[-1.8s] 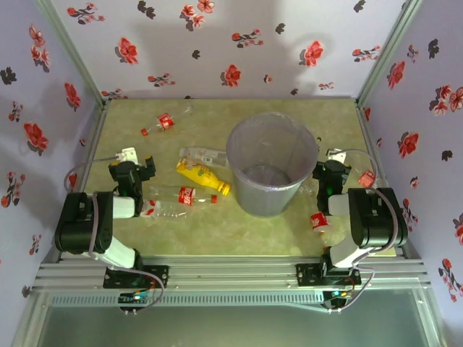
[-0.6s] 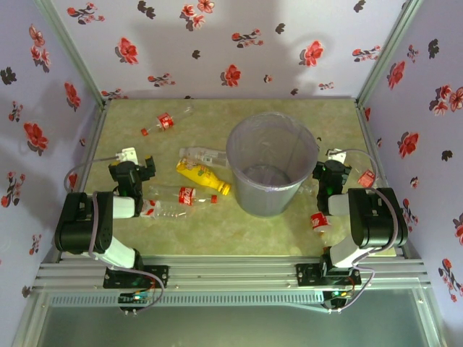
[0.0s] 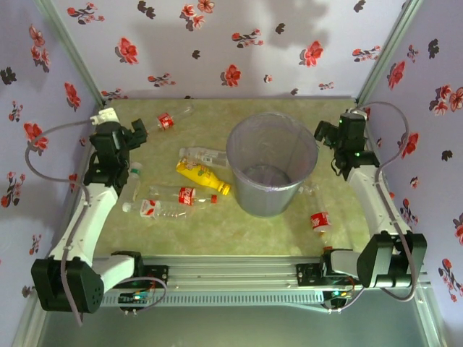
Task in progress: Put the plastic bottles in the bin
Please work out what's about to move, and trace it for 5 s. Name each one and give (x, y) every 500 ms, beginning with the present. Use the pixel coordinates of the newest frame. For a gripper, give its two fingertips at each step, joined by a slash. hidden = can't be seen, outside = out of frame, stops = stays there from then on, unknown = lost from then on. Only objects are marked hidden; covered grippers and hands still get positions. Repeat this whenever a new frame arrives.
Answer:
clear cola bottle with red label: (318, 215) (318, 215) (314, 213) (312, 213) (320, 204) (347, 170) (332, 113) (278, 128) (267, 148) (268, 164) (269, 177)
robot's left gripper: (105, 132)/(134, 122) (139, 133)/(163, 125) (204, 132)/(219, 127) (226, 147)/(238, 143) (231, 141)/(238, 139) (232, 140)/(238, 138) (233, 140)/(238, 138) (233, 138)/(238, 137) (234, 136)/(237, 135) stops
robot's right gripper: (325, 128)/(351, 139) (316, 190)/(340, 201) (304, 208)/(326, 218) (304, 209)/(320, 217) (311, 204)/(322, 209) (344, 163)/(356, 169) (336, 105)/(349, 111) (260, 122)/(271, 123) (252, 159)/(262, 159) (251, 168)/(267, 166) (260, 148)/(282, 146)

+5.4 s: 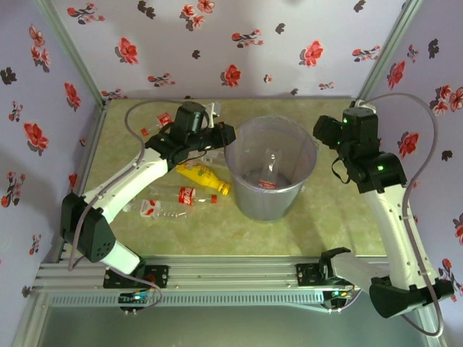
red and green Qoo bottle: (310, 166) (310, 166) (310, 166) (309, 165) (322, 155) (344, 131) (324, 115) (276, 125) (264, 147) (260, 157) (251, 168)
robot's right gripper: (323, 122)/(345, 132) (317, 143)/(335, 155) (302, 156)/(319, 167) (300, 165)/(314, 174) (309, 155)/(321, 162) (341, 133)/(356, 140) (319, 106)/(336, 110) (258, 128)/(272, 126) (255, 156)/(268, 154) (253, 167)/(268, 166) (253, 168)/(273, 166)

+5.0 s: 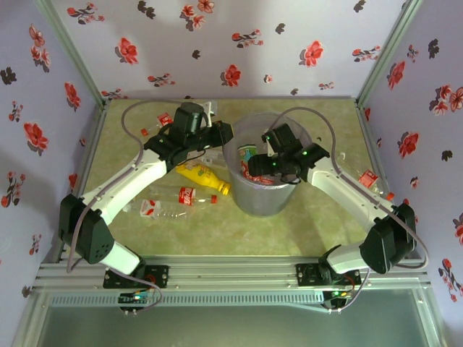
clear cola bottle with red label: (363, 175) (363, 175) hidden hidden hidden hidden hidden (362, 167) (366, 160) (364, 157) (351, 168)
robot's right gripper: (253, 168)/(273, 166) (265, 146)/(288, 143) (323, 130)/(349, 134) (337, 157)/(358, 164) (345, 157)/(361, 165) (360, 164)/(373, 174) (362, 165)/(373, 177) (338, 171)/(349, 183) (339, 146)/(351, 158) (359, 131)/(367, 143) (340, 148)/(349, 160)

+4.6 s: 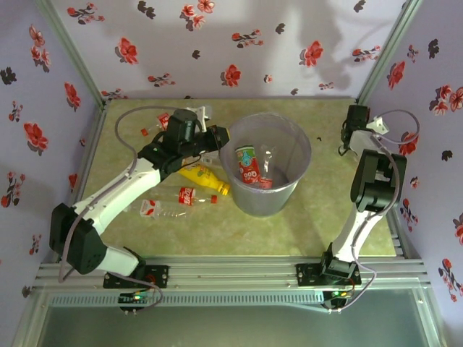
clear cola bottle with red label: (363, 157) (348, 170) (332, 184) (324, 191) (319, 195) (314, 199) (323, 184) (342, 155) (329, 114) (286, 117) (271, 142)
robot's right gripper: (358, 135)/(367, 147) (330, 150)/(340, 161) (342, 143)/(356, 154) (316, 164)/(339, 175) (301, 191)/(324, 201) (302, 199)/(318, 207) (314, 185)/(327, 191) (337, 152)/(350, 159) (335, 109)/(346, 116) (267, 109)/(279, 111) (263, 156)/(275, 155)

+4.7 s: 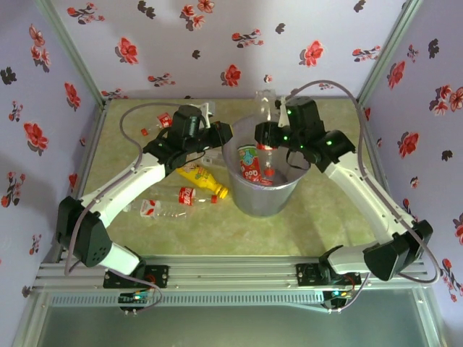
translucent grey bin: (267, 164) (267, 164) (268, 163) (268, 163) (268, 163) (271, 160) (274, 158) stops
red and green Qoo bottle: (251, 168) (251, 168) (252, 168) (252, 168) (252, 168) (256, 165) stops
clear cola bottle with red label: (267, 131) (274, 149) (281, 168) (283, 171) (283, 171) (286, 166) (289, 163) stops
robot's left gripper: (230, 131)/(232, 130) (231, 131)/(232, 130) (231, 130)/(233, 130) (231, 130)/(233, 130) (231, 130)/(233, 129) (234, 127)/(236, 127) (239, 125)/(241, 124) (234, 131)/(247, 127) (186, 105)/(210, 102) (146, 105)/(169, 104) (144, 112)/(165, 112)
robot's right gripper: (258, 131)/(270, 131) (263, 162)/(277, 161) (263, 148)/(282, 146) (250, 159)/(261, 157) (252, 152)/(269, 151) (308, 130)/(329, 136) (310, 149)/(323, 154) (311, 149)/(319, 152) (303, 145)/(325, 153) (313, 132)/(340, 141) (303, 137)/(329, 144)

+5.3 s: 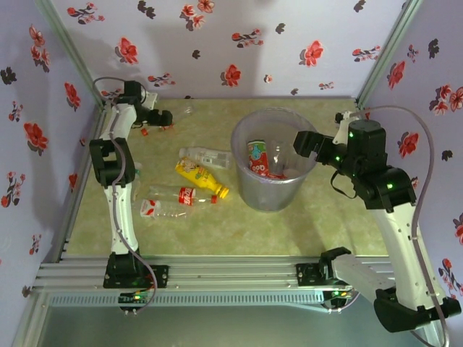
clear cola bottle with red label: (169, 120) (172, 119) (170, 117) (166, 104) (175, 102) (188, 109) (194, 113) (205, 89) (234, 94) (272, 129) (271, 147)
robot's left gripper: (149, 121)/(169, 122) (154, 124)/(168, 126) (156, 130)/(168, 132) (155, 124)/(167, 125) (162, 119)/(174, 118) (185, 129)/(197, 130) (189, 132)/(200, 133) (181, 133)/(201, 136) (149, 159)/(172, 154) (115, 177)/(141, 167) (113, 183)/(138, 173)
robot's right gripper: (299, 137)/(326, 143) (298, 136)/(324, 143) (302, 138)/(329, 145) (284, 126)/(311, 131) (221, 107)/(246, 108) (184, 101)/(207, 103) (189, 100)/(201, 102) (198, 85)/(206, 87) (248, 56)/(257, 57) (275, 113)/(285, 112) (263, 141)/(272, 141)

